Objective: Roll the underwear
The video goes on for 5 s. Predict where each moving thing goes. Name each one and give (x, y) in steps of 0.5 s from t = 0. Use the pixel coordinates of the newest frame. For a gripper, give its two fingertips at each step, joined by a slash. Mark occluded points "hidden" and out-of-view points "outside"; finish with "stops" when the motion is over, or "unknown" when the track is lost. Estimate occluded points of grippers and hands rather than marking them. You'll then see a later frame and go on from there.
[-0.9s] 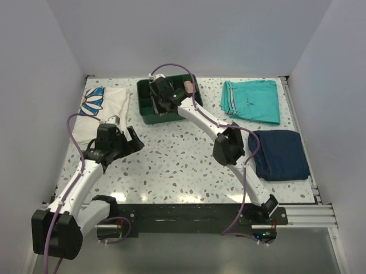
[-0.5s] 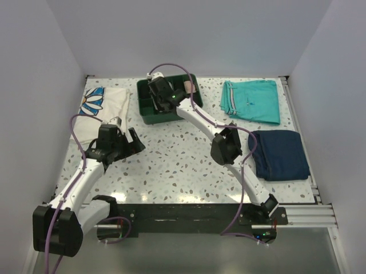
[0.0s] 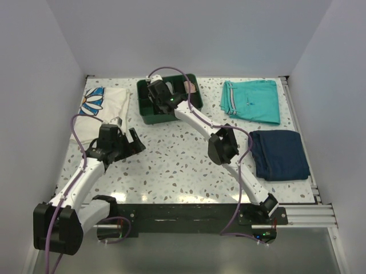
robot's right gripper: (160, 105)/(163, 104) (158, 109)/(162, 108) (164, 110)/(167, 109) (161, 106)/(164, 105) (165, 109)/(169, 108) (164, 108)/(168, 107) (161, 114)/(164, 113) (159, 114)/(163, 113) (157, 113)/(166, 110) (157, 101)/(157, 101) (160, 108)/(161, 108)

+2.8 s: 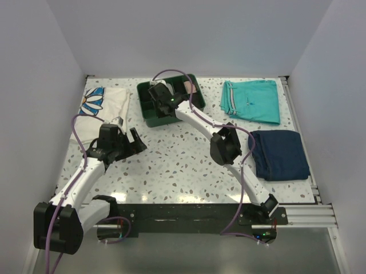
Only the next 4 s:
robot's left gripper: (130, 153)/(146, 147) (130, 154)/(146, 148) (130, 154)/(146, 148) (130, 155)/(146, 148) (130, 154)/(146, 148) (130, 155)/(146, 148) (130, 151)/(146, 145) (129, 148)/(145, 143) (129, 121)/(149, 121)
robot's right gripper: (161, 113)/(165, 112) (160, 114)/(163, 113) (157, 114)/(165, 111) (157, 104)/(160, 104) (161, 107)/(161, 106) (159, 107)/(160, 107) (166, 97)/(181, 92) (222, 130)/(240, 127) (235, 135)/(254, 135)

